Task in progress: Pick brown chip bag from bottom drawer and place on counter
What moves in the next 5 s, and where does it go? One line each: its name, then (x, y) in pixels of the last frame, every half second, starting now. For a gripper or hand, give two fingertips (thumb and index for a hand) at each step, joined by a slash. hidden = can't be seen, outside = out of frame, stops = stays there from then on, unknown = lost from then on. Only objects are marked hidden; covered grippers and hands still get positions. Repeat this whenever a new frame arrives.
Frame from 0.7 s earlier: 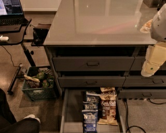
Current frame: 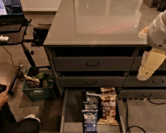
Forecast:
robot gripper: (140, 78)/(139, 36) (134, 85)/(134, 47) (129, 92)/(129, 59) (125, 98)/(127, 69) (124, 102)/(128, 75) (123, 105)/(129, 80) (121, 108)/(128, 85) (118, 109)/(127, 89) (117, 110)/(126, 91) (115, 110)/(124, 92) (111, 109)/(121, 93)
human hand: (8, 88)/(7, 97) outside outside outside outside (16, 89)/(17, 98) outside outside outside outside outside

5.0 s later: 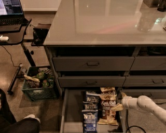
robot gripper: (111, 109)/(121, 93) (109, 110)/(119, 95) (107, 111)/(117, 96) (105, 111)/(115, 97) (103, 111)/(114, 98) (104, 109)/(112, 99) (105, 108)/(111, 101) (106, 106)/(109, 102) (106, 106)/(109, 102) (107, 107)/(110, 102) (110, 106)/(112, 102)
human hand: outside (2, 94)/(2, 103) (2, 95)/(3, 104) (3, 96)/(3, 105) (4, 98)/(3, 107) (5, 98)/(4, 106) (7, 98)/(5, 105) (8, 98)/(6, 105) outside outside outside

